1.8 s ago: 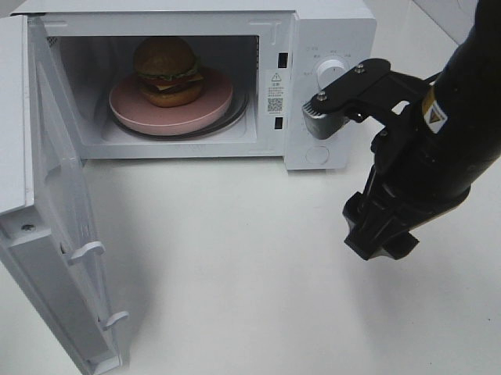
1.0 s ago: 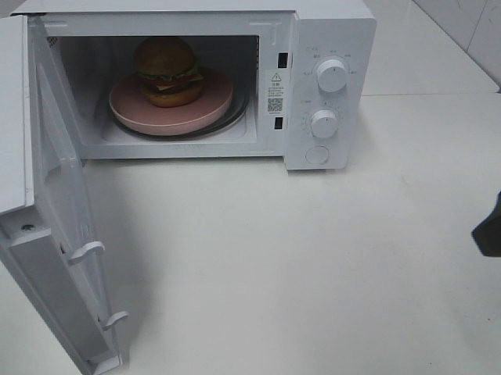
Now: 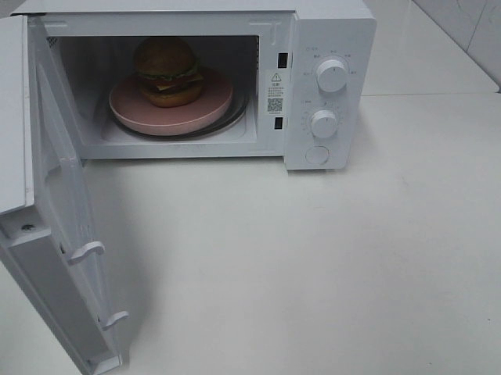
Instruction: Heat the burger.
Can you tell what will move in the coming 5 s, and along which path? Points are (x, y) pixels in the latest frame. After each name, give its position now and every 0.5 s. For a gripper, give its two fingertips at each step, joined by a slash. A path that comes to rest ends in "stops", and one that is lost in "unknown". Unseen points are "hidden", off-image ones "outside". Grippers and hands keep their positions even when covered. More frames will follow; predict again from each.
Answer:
white microwave door: (52, 192) (52, 192) (52, 192) (52, 192) (52, 192) (52, 192) (52, 192) (52, 192) (52, 192) (52, 192) (88, 169)

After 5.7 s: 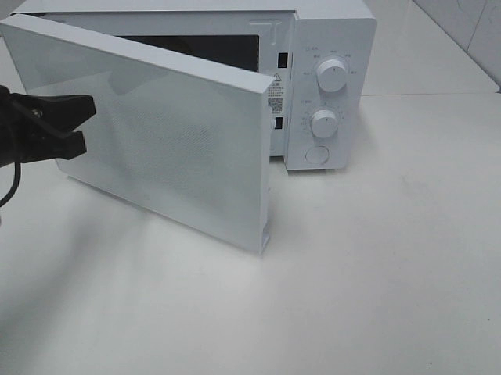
white microwave door: (153, 129) (162, 99) (161, 99) (162, 95) stops
left gripper: (92, 101)/(94, 109) (136, 78)/(139, 87) (191, 68)/(194, 75) (231, 73)/(234, 80) (243, 78)/(247, 84) (224, 115)/(230, 118) (204, 166)/(212, 170) outside outside outside outside

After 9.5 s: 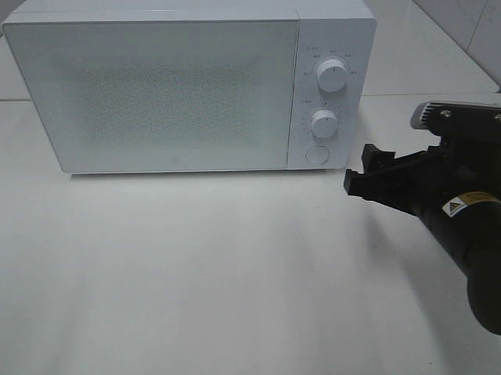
right gripper: (367, 151)/(429, 153) (333, 142)/(389, 146) (335, 139)/(389, 143) (340, 136)/(393, 141) (343, 132)/(395, 137) (326, 130)/(380, 135) (313, 130)/(366, 134) (299, 130)/(352, 132) (298, 128)/(344, 129) (305, 124)/(341, 126) (308, 122)/(339, 125)

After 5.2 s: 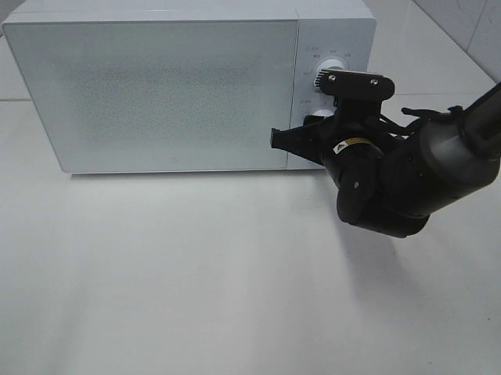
right gripper: (308, 122)/(339, 126) (318, 112)/(334, 133) (319, 112)/(329, 136) (320, 111)/(323, 138) (323, 111)/(320, 138) (323, 111)/(319, 138) (323, 110)/(319, 139) (321, 104)/(318, 144) (318, 108)/(324, 155) (321, 122)/(341, 163) (346, 135)/(379, 149)

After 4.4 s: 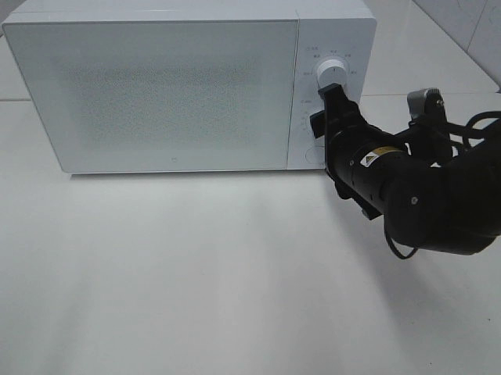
right gripper: (315, 120)/(333, 166) (341, 132)/(372, 152) (366, 145)/(410, 138) (415, 148)/(467, 130) outside outside outside outside outside outside outside

